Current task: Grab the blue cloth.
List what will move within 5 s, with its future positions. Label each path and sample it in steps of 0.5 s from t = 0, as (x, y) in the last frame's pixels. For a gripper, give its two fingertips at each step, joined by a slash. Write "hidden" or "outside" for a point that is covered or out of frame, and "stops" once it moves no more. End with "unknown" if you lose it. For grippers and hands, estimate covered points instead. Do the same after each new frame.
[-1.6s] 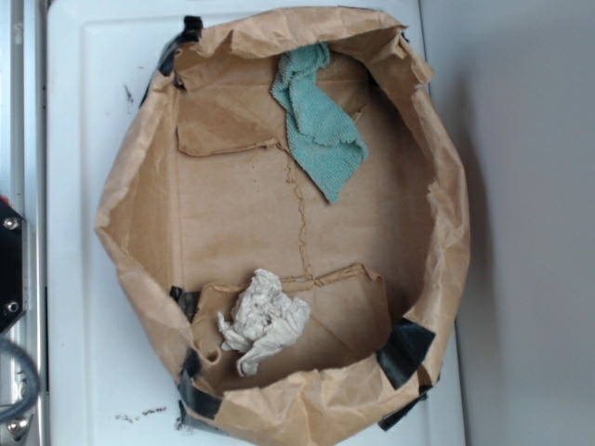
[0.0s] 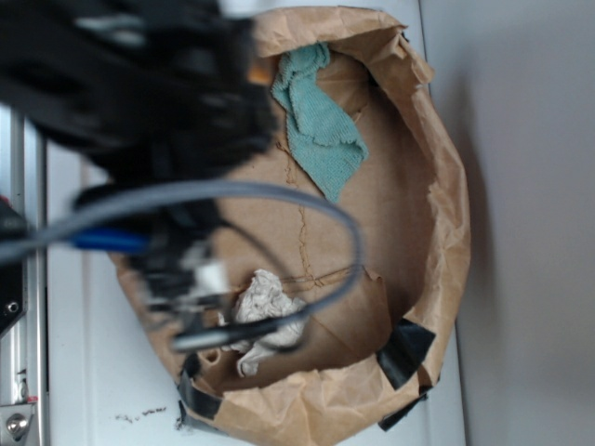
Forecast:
black robot gripper: (167, 284)/(214, 277) (276, 277)/(321, 276) (280, 268)/(321, 268) (284, 235)/(318, 234) (294, 225)/(327, 223) (299, 225)/(331, 222) (296, 233)/(330, 229) (290, 244)/(324, 239) (275, 255)/(311, 253) (297, 226)/(336, 226) (342, 192)/(376, 193)

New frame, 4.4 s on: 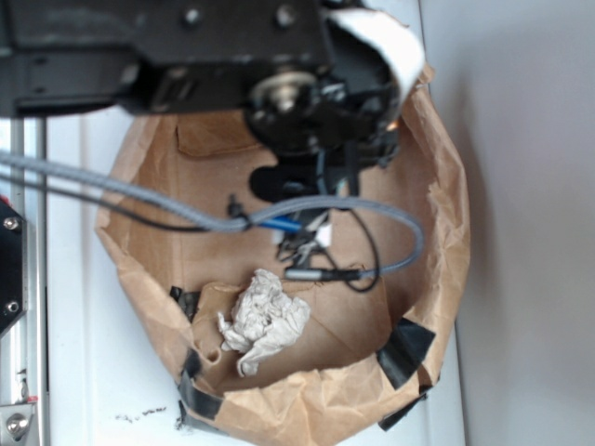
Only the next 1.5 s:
black robot gripper: (283, 236)/(323, 235) (341, 194)/(376, 195) (345, 186)/(375, 187) (344, 180)/(375, 181)

